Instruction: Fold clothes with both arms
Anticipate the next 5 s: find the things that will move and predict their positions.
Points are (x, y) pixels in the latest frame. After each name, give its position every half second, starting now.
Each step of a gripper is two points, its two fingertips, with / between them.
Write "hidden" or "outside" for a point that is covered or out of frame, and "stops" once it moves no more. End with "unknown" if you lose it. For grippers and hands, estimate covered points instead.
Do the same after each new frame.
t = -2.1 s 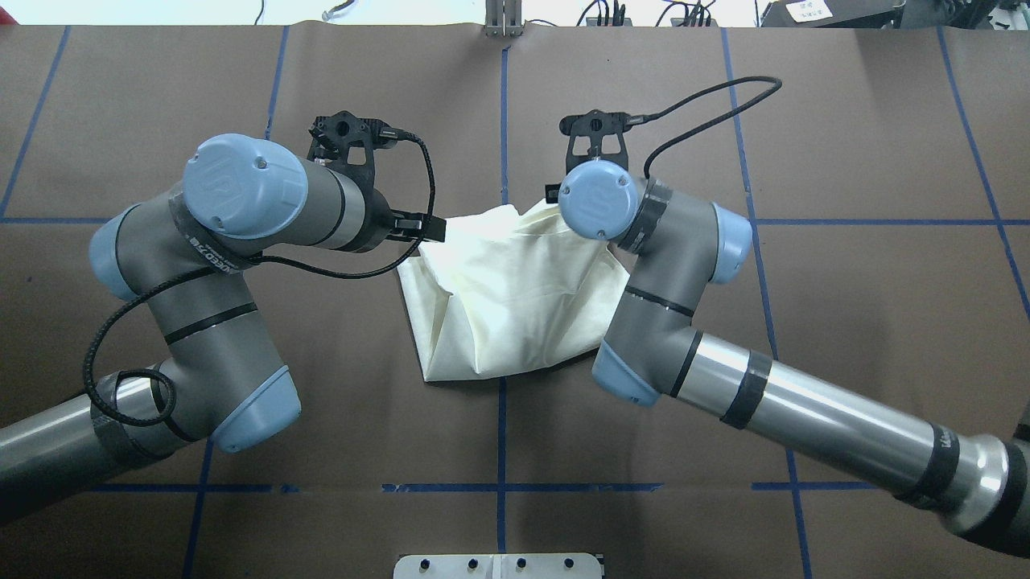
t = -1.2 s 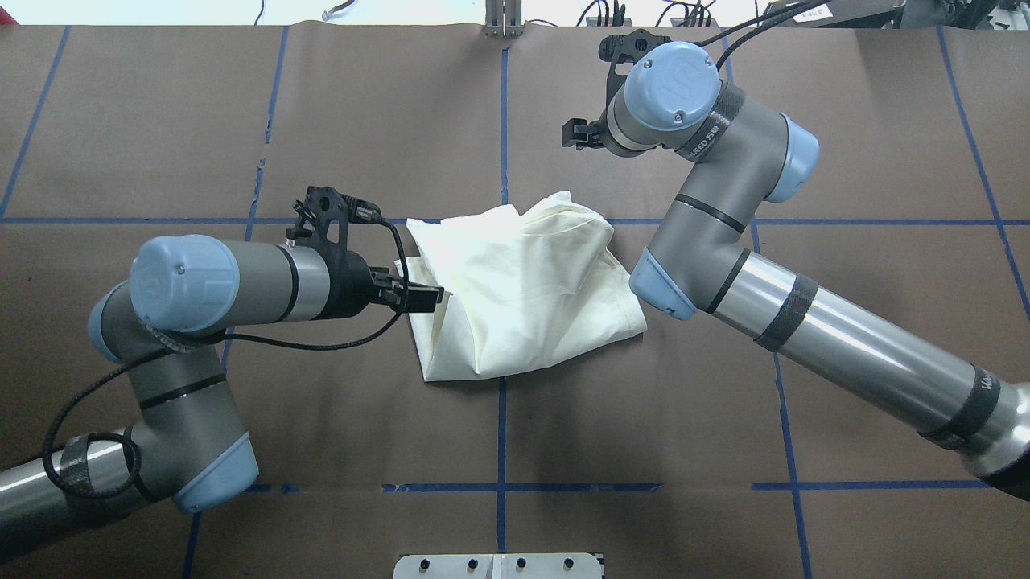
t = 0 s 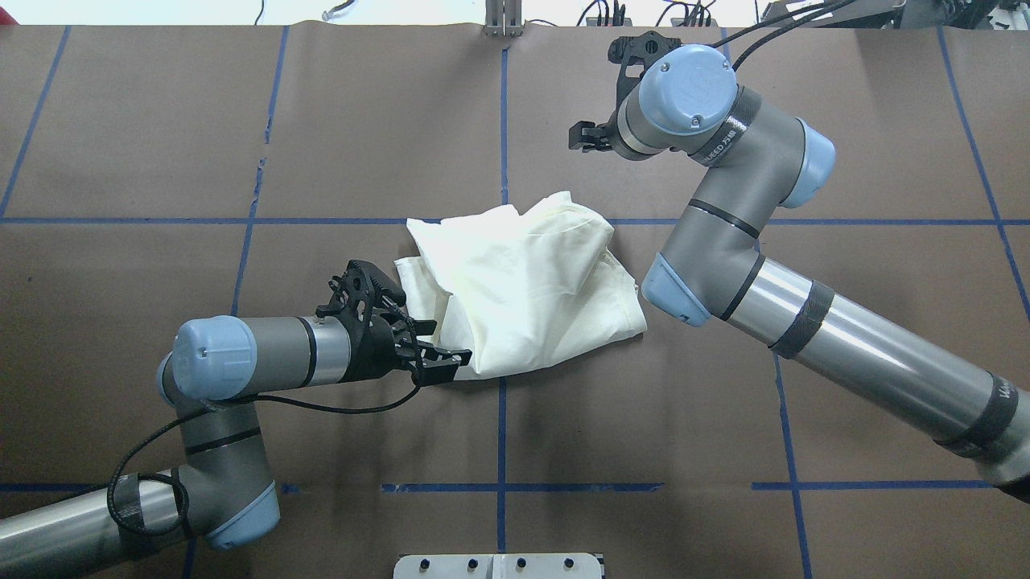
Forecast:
white folded garment: (517, 291) (520, 291) (519, 292) (509, 302) (502, 311) stops
robot's left gripper: (433, 325)/(469, 357) (456, 345)/(468, 357) (458, 354)/(459, 355) (434, 367)/(434, 368) (421, 374)/(422, 375) (408, 356)/(429, 380) (435, 350)/(472, 363) (432, 352)/(471, 348) (432, 371)/(471, 367) (431, 378)/(470, 375) (441, 357)/(484, 352)
robot's right gripper: (586, 146)/(644, 147) (589, 148)/(647, 149) (592, 149)/(650, 150) (593, 150)/(651, 151) (594, 149)/(652, 150) (593, 148)/(651, 149) (593, 147)/(651, 149) (593, 147)/(650, 149) (593, 146)/(651, 148) (594, 146)/(653, 147) (604, 130)/(662, 133)

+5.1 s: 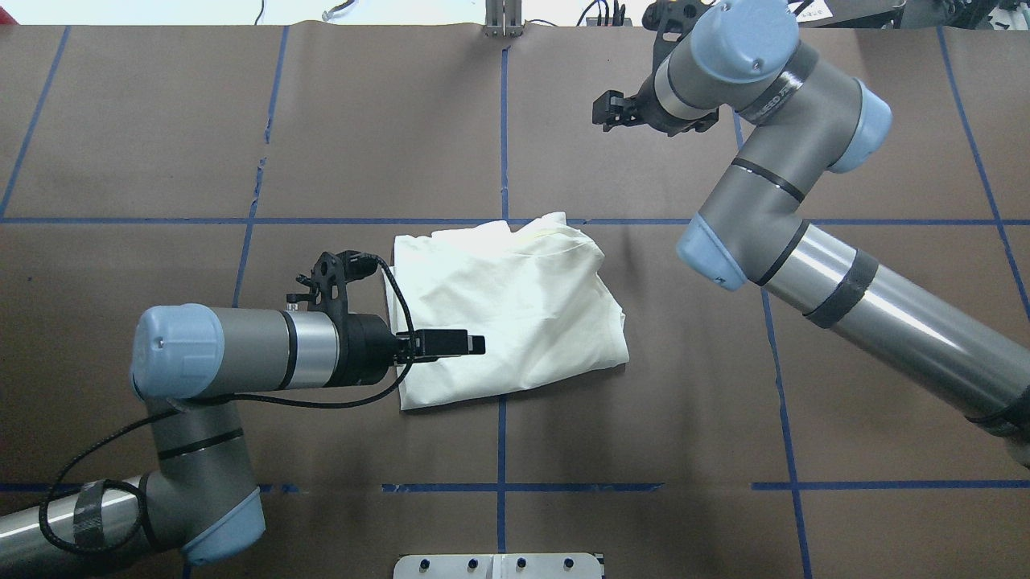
robot's left gripper: (438, 350)/(482, 345) (367, 270)/(426, 270) (206, 133)/(271, 159) outside outside outside outside outside outside outside outside
robot's right gripper: (609, 125)/(668, 130) (719, 91)/(782, 91) (918, 82)/(985, 65) outside outside outside outside outside stops

